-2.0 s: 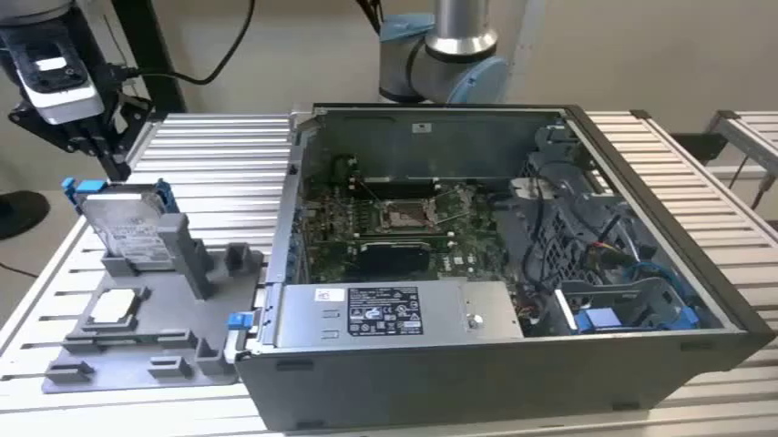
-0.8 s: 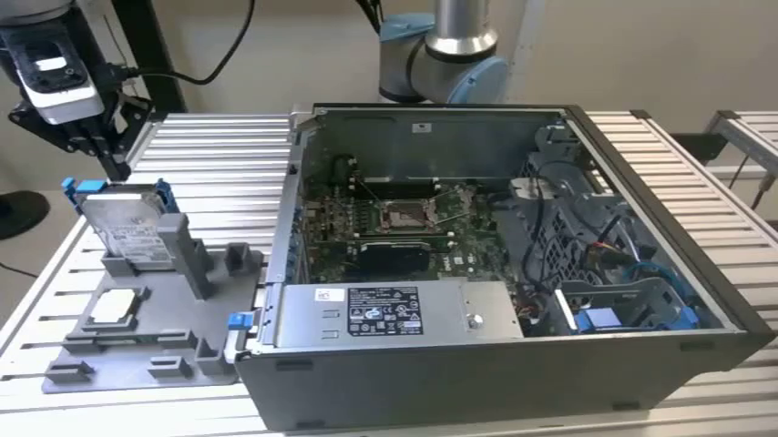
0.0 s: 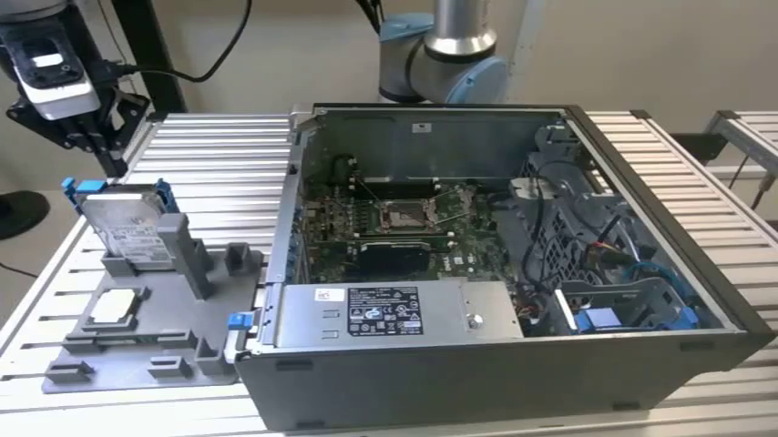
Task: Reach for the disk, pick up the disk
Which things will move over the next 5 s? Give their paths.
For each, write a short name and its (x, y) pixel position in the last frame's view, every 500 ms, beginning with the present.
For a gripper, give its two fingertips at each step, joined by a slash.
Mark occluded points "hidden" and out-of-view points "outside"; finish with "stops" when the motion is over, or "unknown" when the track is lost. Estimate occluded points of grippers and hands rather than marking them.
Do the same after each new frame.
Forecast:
gripper: (121, 175)/(121, 175) (111, 171)/(111, 171) (100, 171)/(100, 171) (93, 172)/(93, 172) (89, 176)/(89, 176) stops

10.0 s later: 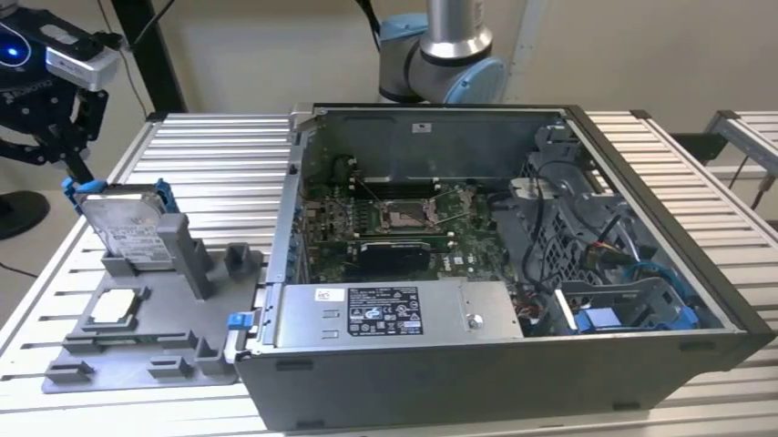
gripper: (86, 182)/(86, 182) (86, 183)/(86, 183) (86, 183)/(86, 183) (85, 183)/(85, 183) (85, 183)/(85, 183) (84, 183)/(84, 183) (86, 184)/(86, 184) (89, 184)/(89, 184) (102, 152)/(64, 202) stops

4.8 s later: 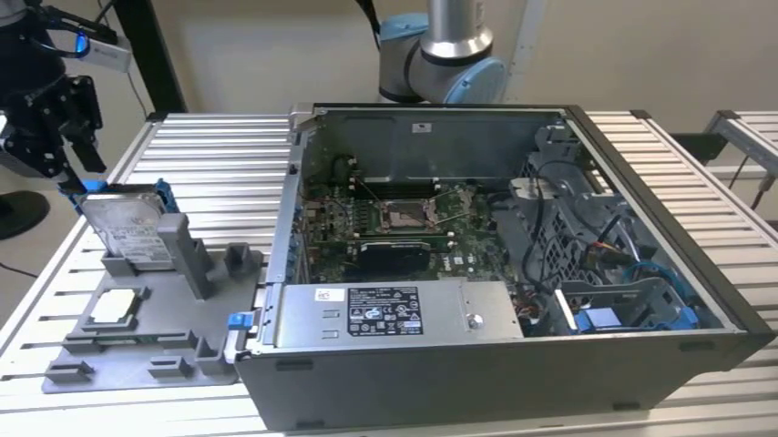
gripper: (102, 151)/(63, 203) (102, 151)/(63, 203) (103, 153)/(65, 204) (107, 159)/(70, 210) (110, 164)/(74, 215) (113, 171)/(80, 222) (115, 177)/(85, 228) (118, 182)/(89, 233) (121, 187)/(93, 238) (123, 193)/(97, 244) (125, 198)/(101, 249)

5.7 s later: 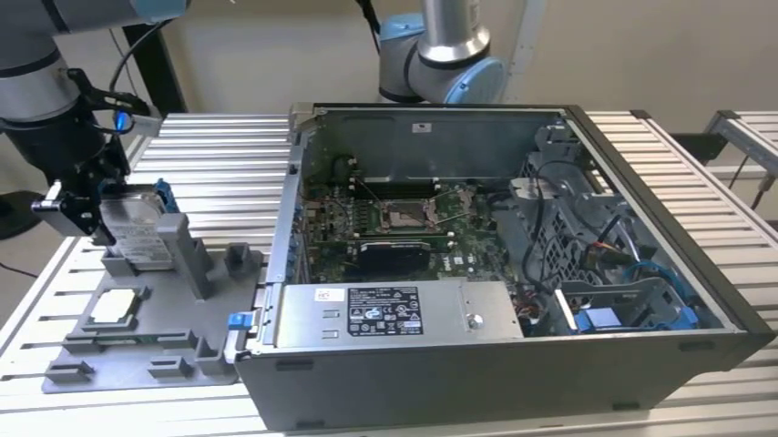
gripper: (127, 200)/(103, 251) (119, 231)/(119, 231) (119, 231)/(119, 231) (120, 231)/(120, 231) (120, 231)/(120, 231) (119, 231)/(119, 231) (119, 231)/(119, 231) (119, 230)/(119, 230) (116, 225)/(116, 225) (112, 219)/(112, 219) (109, 213)/(109, 213)

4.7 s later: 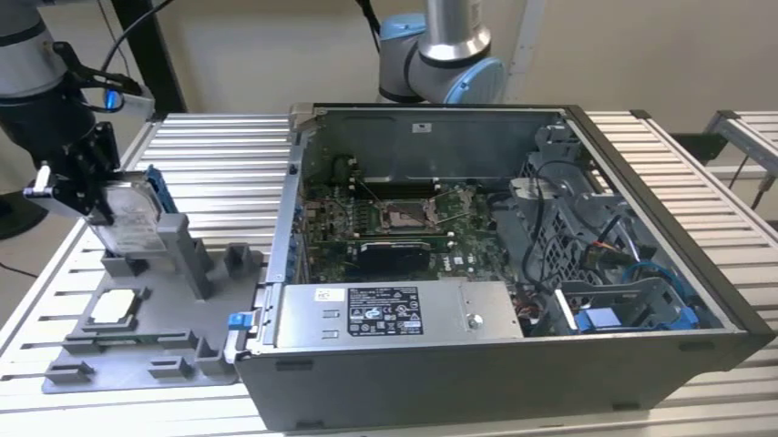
hard disk in blue caddy: (128, 215) (126, 210) (123, 204) (120, 197) (117, 189) (114, 182) (111, 174) (107, 166) (103, 158) (99, 149) (95, 141)
gripper: (111, 217)/(111, 217) (107, 211)/(107, 211) (103, 204)/(103, 204) (99, 197)/(99, 197) (94, 189)/(94, 189) (90, 181)/(90, 181) (86, 175)/(86, 175) (83, 170)/(83, 170) (79, 163)/(79, 163) (72, 152)/(72, 152) (66, 141)/(66, 141)

